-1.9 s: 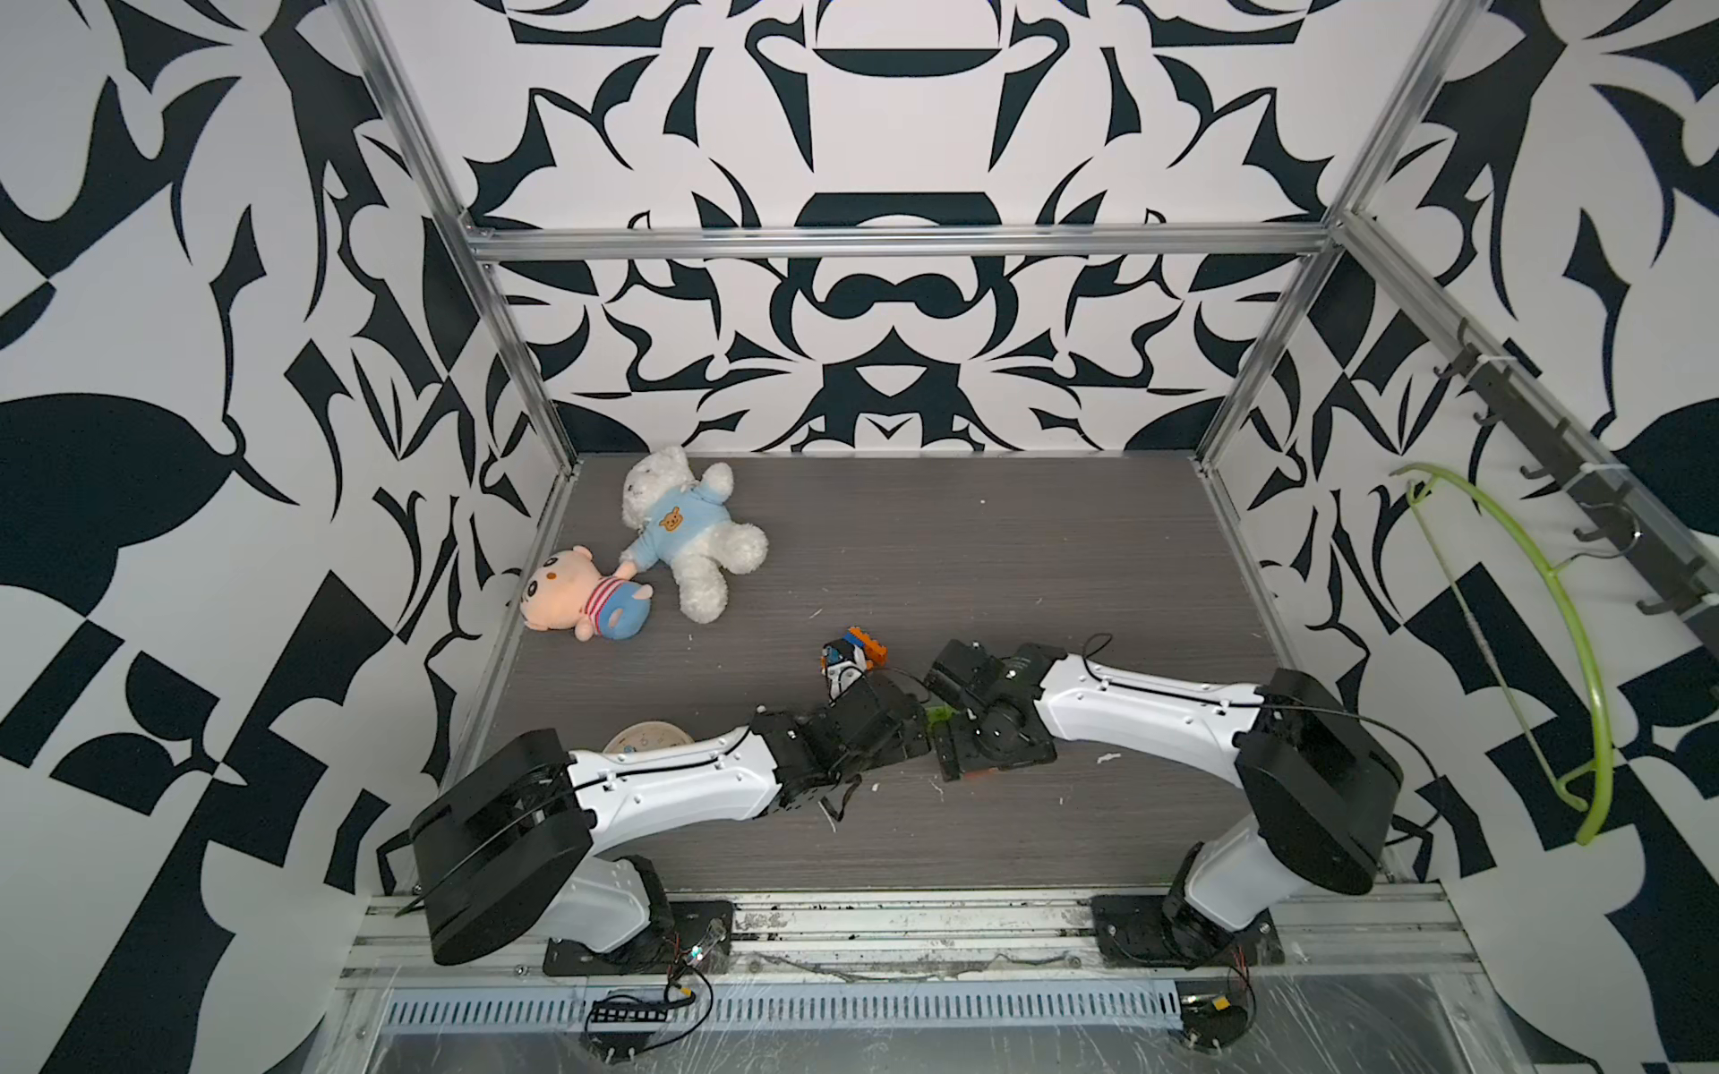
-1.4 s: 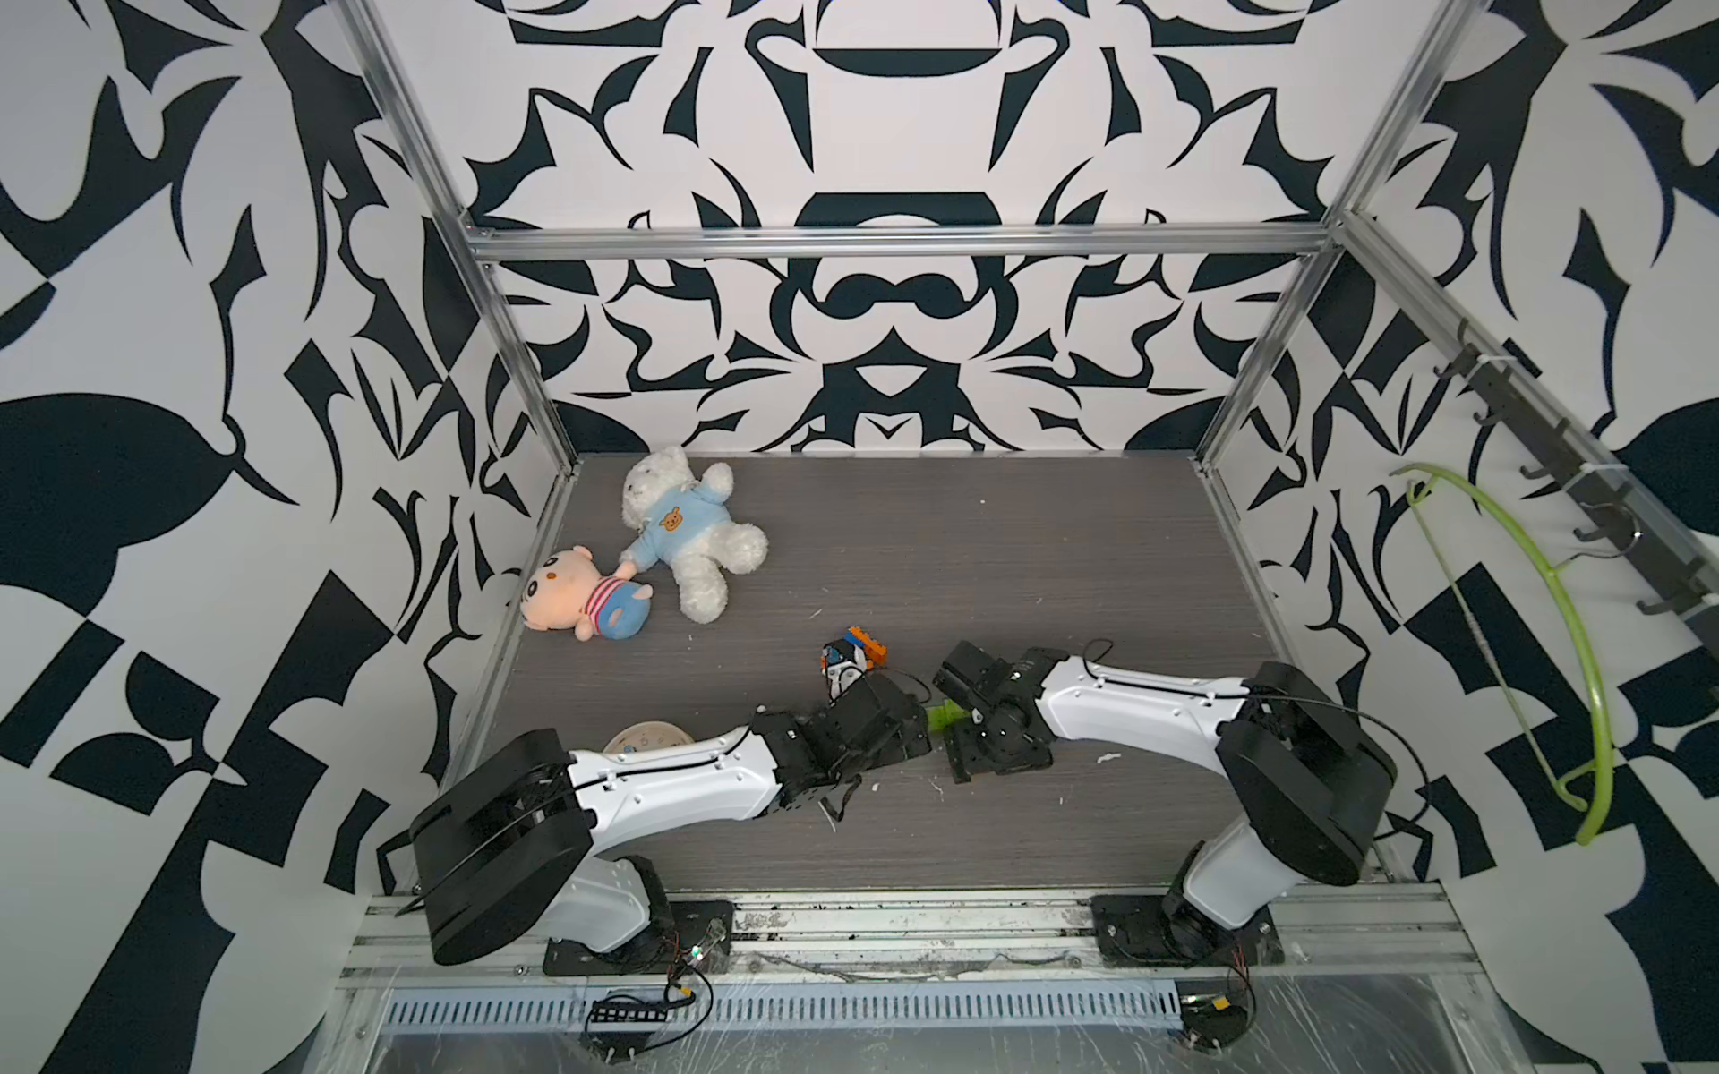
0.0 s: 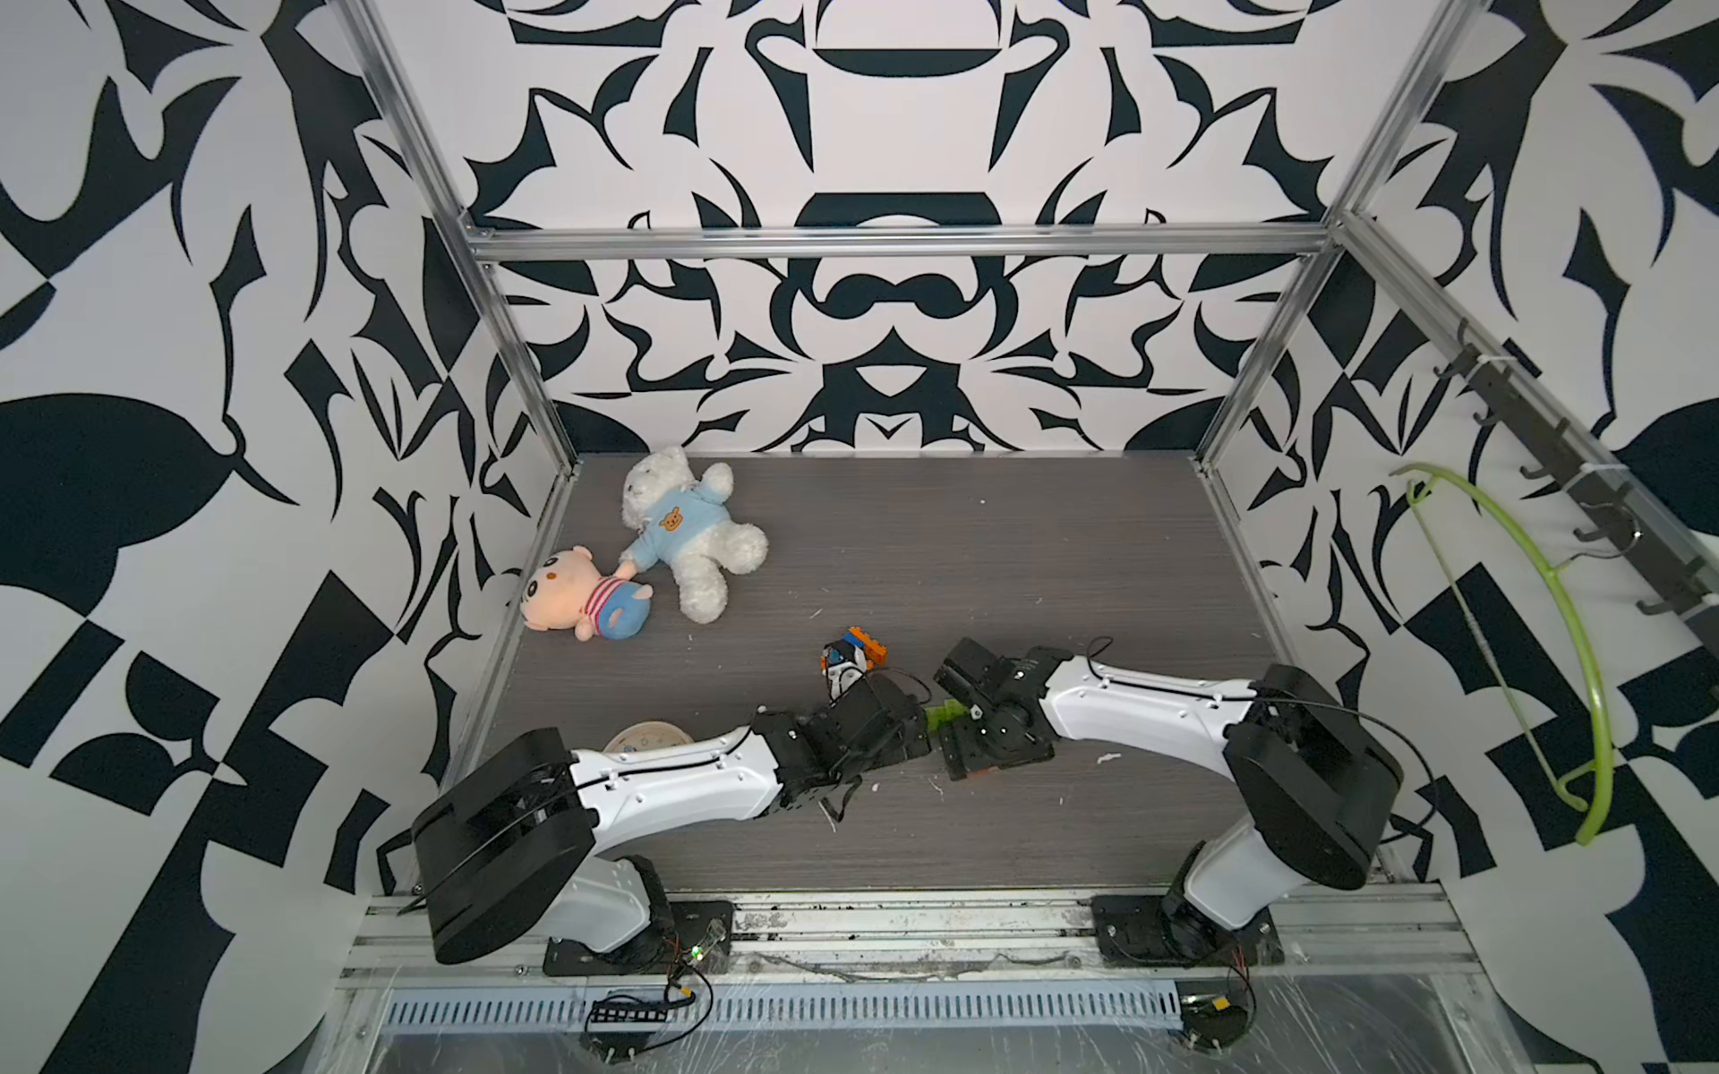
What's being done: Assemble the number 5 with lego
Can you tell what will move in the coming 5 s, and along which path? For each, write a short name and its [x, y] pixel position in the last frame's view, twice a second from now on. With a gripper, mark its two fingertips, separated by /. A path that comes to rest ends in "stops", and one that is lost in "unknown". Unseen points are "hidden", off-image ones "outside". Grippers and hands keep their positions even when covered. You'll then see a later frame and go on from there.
red and orange lego piece: [978, 760] [979, 760] hidden hidden [948, 708] stops
robot's left gripper: [861, 734]/[925, 718] [861, 734]/[925, 718] [859, 732]/[923, 716] [830, 718]/[889, 701] [856, 706]/[907, 692] [848, 716]/[900, 698] stops
robot's right gripper: [953, 763]/[1012, 751] [959, 762]/[1005, 753] [961, 750]/[1008, 741] [925, 708]/[972, 701] stops

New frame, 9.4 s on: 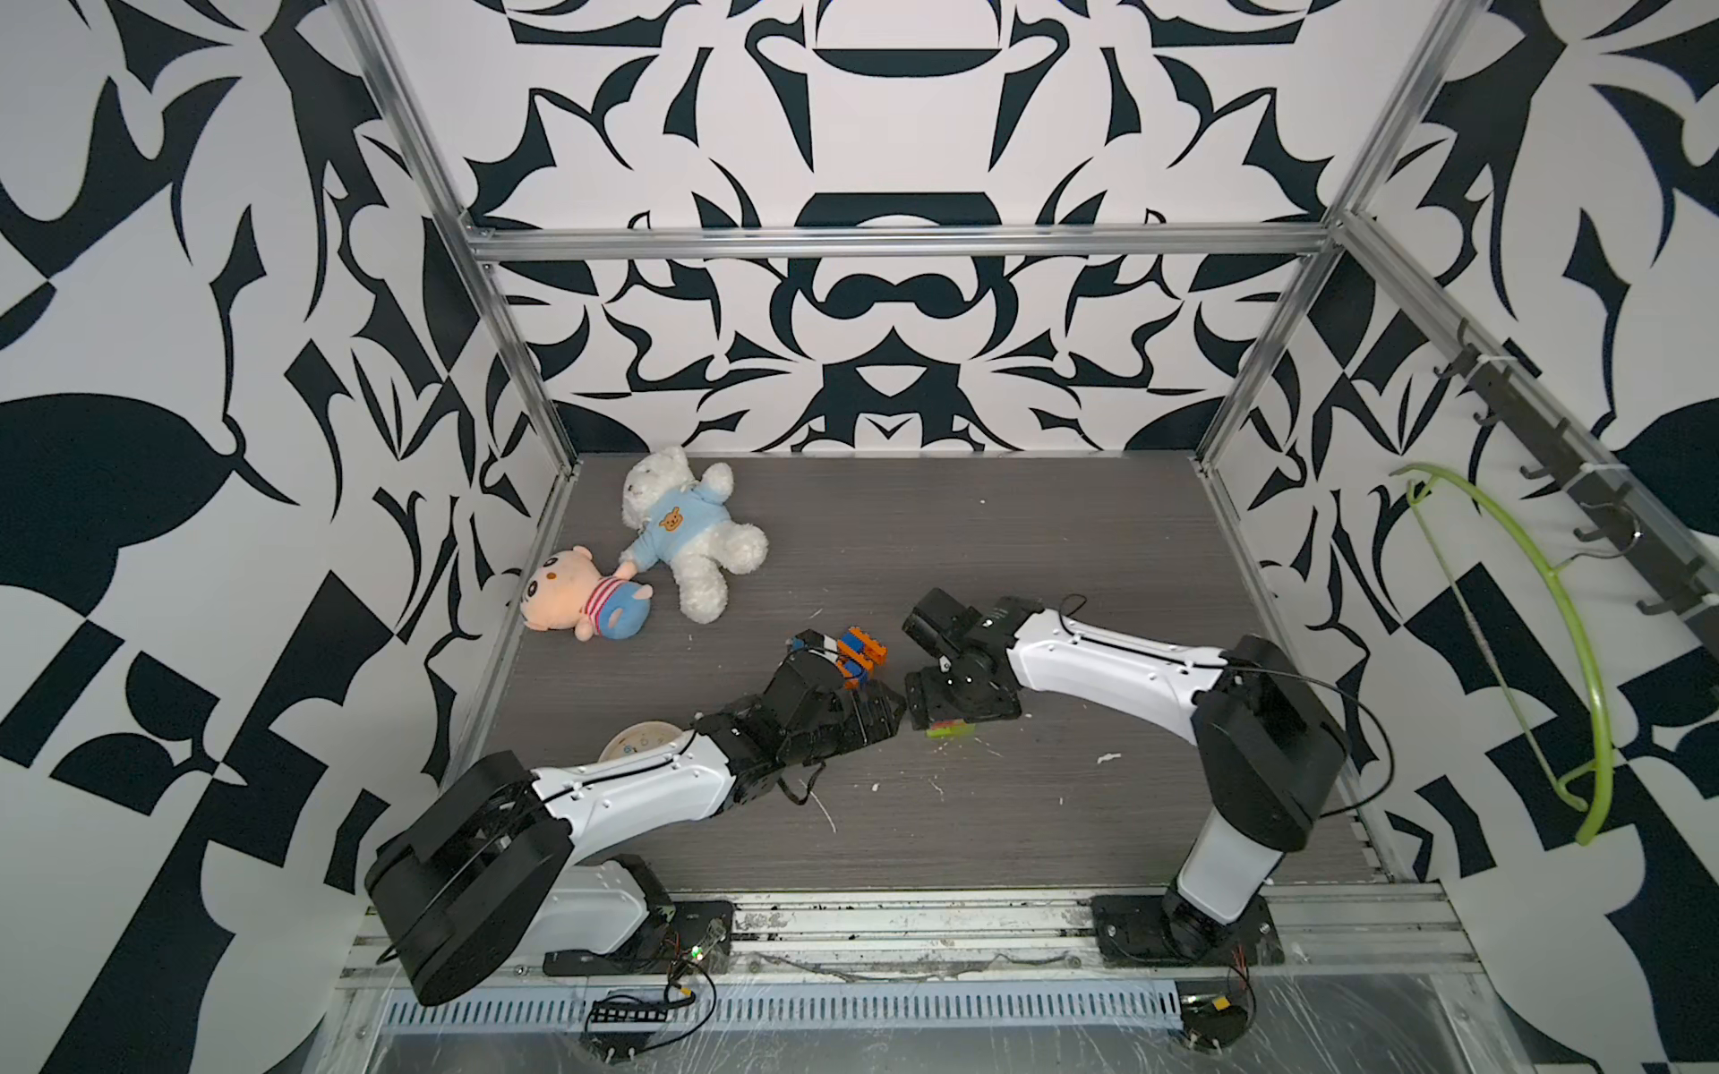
robot's right gripper: [919, 715]/[982, 709] [962, 668]/[1019, 657] [961, 717]/[991, 672] [959, 724]/[980, 677] [947, 728]/[960, 694] [945, 727]/[955, 703] [944, 728]/[953, 708] [937, 729]/[946, 710] [928, 743]/[937, 727] [923, 743]/[936, 725] [929, 724]/[948, 706]

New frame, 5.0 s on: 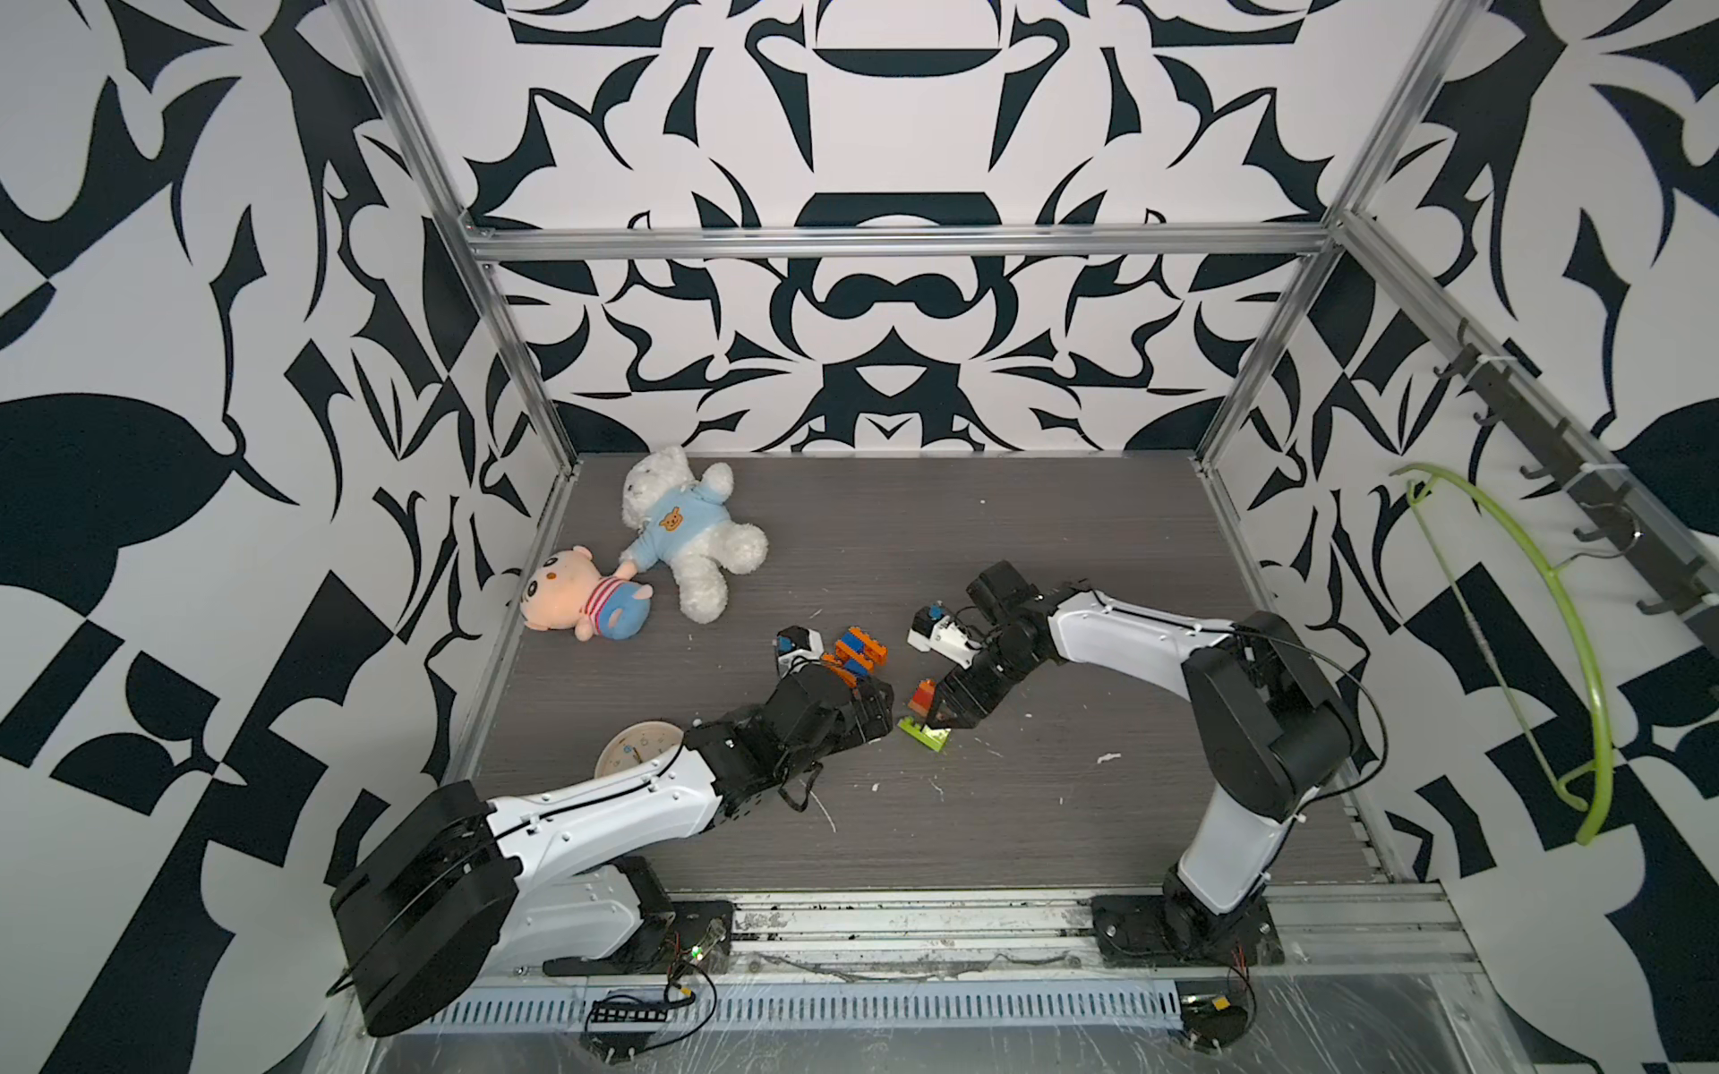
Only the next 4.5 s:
robot's left gripper: [832, 711]/[891, 692] [832, 713]/[892, 694] [819, 711]/[881, 694] [729, 648]/[802, 632] [612, 648]/[685, 626] [633, 632]/[702, 621] [626, 612]/[694, 602] stops
robot's right gripper: [929, 724]/[948, 706] [936, 717]/[960, 698] [948, 693]/[978, 670] [1047, 602]/[1106, 585] [1125, 601]/[1193, 610] [1079, 596]/[1138, 591] [1086, 596]/[1143, 593] [1072, 631]/[1126, 626] [1078, 622]/[1135, 621] [1082, 620]/[1144, 620]

